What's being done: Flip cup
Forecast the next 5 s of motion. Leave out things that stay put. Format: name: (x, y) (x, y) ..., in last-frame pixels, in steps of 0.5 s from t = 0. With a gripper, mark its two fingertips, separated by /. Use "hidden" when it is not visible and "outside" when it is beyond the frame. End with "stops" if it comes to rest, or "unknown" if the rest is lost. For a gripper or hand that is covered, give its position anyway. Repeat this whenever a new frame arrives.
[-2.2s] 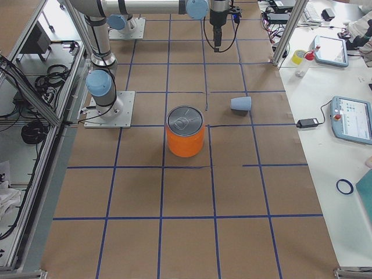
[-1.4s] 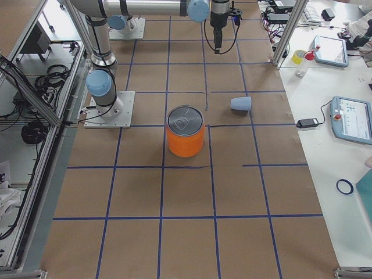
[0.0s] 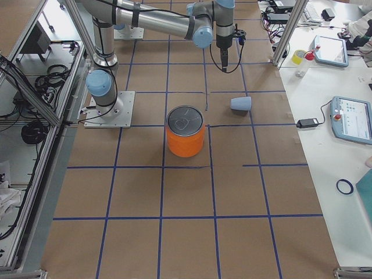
light blue cup: (241, 103) (241, 103) (241, 103) (243, 100) (244, 96) (246, 92) (240, 78) (230, 60) (222, 46) (220, 47) (218, 48)
robot's right gripper: (222, 59)/(223, 68) (233, 72)/(234, 82) (236, 85)/(236, 95) (236, 96)/(236, 107) (239, 100)/(238, 110) (242, 95)/(242, 104) (237, 66)/(242, 73) (223, 49)/(233, 52) (217, 46)/(227, 44) (213, 49)/(223, 46) (210, 52)/(220, 49)

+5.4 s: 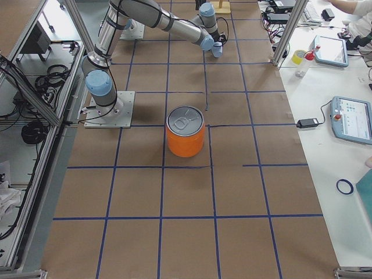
light blue cup: (217, 49) (216, 49) (215, 49) (214, 49) (213, 49) (217, 44) (222, 38) (223, 26) (222, 24) stops
robot's left gripper: (197, 10)/(201, 14) (197, 18)/(201, 23) (208, 24)/(212, 26) (212, 34)/(215, 34) (209, 42)/(213, 39) (212, 43)/(212, 42) (218, 36)/(218, 36) (223, 24)/(223, 24) (218, 18)/(218, 18) stops
robot's right gripper: (209, 50)/(221, 46) (212, 44)/(226, 42) (223, 49)/(236, 53) (229, 54)/(237, 63) (220, 50)/(223, 60) (218, 47)/(217, 57) (208, 46)/(208, 56) stops

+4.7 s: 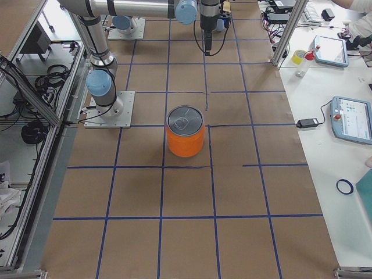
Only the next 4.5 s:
robot's left gripper: (217, 18)/(217, 18) (218, 13)/(218, 18) outside/(214, 3) outside outside outside stops

